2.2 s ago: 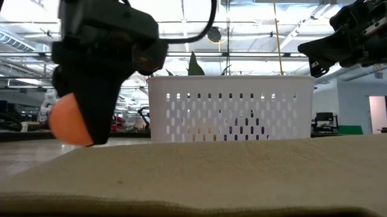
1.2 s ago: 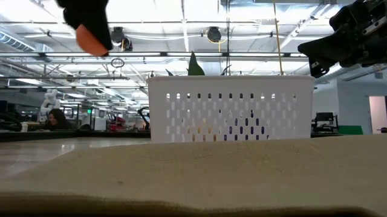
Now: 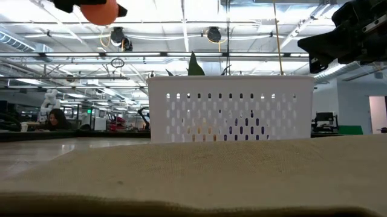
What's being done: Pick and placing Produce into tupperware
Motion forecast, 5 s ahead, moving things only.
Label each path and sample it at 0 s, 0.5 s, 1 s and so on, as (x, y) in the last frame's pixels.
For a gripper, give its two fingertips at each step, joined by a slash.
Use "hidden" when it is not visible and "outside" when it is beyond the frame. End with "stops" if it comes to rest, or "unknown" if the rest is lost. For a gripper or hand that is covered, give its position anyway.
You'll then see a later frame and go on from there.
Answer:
orange fruit: (99, 7) (106, 19) (124, 39) (147, 55) (166, 65) (184, 75) (195, 82) (200, 86) (202, 88) (203, 90) (203, 94)
robot's left gripper: (124, 11)/outside (119, 16)/(101, 6) (140, 45)/(134, 33) (171, 43)/(162, 30) (201, 69)/(194, 58) (207, 98)/(196, 92) (218, 87)/(202, 82) (219, 98)/(198, 102) (231, 85)/(211, 88) (214, 109)/(198, 108) (213, 112)/(195, 112)
robot's right gripper: (298, 46)/(298, 46) (298, 38)/(298, 38) (298, 39)/(298, 39) (298, 39)/(298, 39) (298, 41)/(298, 41) (298, 42)/(298, 42) (298, 43)/(298, 43) (298, 45)/(298, 45) stops

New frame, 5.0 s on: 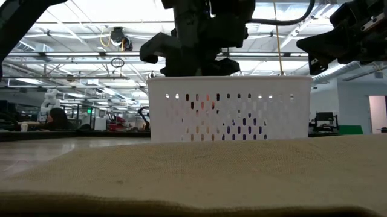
orange fruit: (203, 94) (203, 97) (200, 102) (202, 102) (204, 110) (205, 112) (207, 121) (209, 122) (208, 125) stops
yellow-brown produce: (203, 133) (203, 133) (203, 133) (203, 133) (228, 132) (238, 132) (238, 132) (239, 132) stops
purple produce: (244, 129) (244, 129) (244, 129) (244, 129) (262, 129) (269, 128) stops
robot's left gripper: (213, 112)/(195, 112) (212, 116)/(193, 116) (208, 122)/(189, 122) (211, 121)/(193, 120) (209, 133)/(190, 132) (211, 132)/(193, 131) (214, 141)/(201, 140) (214, 141)/(201, 140) (217, 139)/(202, 138) (216, 138)/(201, 138) (221, 120)/(207, 118)

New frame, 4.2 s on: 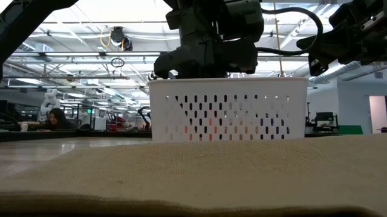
robot's left gripper: (218, 139)/(203, 137) (215, 134)/(200, 134) (222, 109)/(209, 105) (210, 108)/(207, 107) (210, 92)/(210, 92) (213, 15)/(213, 15) outside (167, 16)/(167, 16) (121, 5)/(121, 5) (104, 22)/(104, 22) (96, 31)/(96, 31)
robot's right gripper: (297, 47)/(297, 47) (297, 47)/(297, 47) (297, 47)/(297, 47) (297, 49)/(297, 49) (297, 49)/(297, 49) (297, 43)/(297, 43) (298, 41)/(298, 41) (298, 40)/(298, 40) (298, 37)/(298, 37) stops

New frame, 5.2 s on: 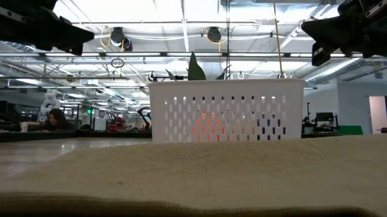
robot's left gripper: (92, 35)/(92, 35) (78, 22)/(78, 22) (63, 25)/(63, 25) (60, 37)/(60, 37) (64, 44)/(64, 44) (70, 51)/(70, 51) (70, 53)/(70, 53) (72, 60)/(70, 60) stops
robot's right gripper: (302, 29)/(302, 29) (312, 30)/(312, 30) (321, 28)/(321, 28) (321, 34)/(321, 34) (315, 38)/(315, 38) (312, 45)/(312, 45) (313, 52)/(313, 52) stops

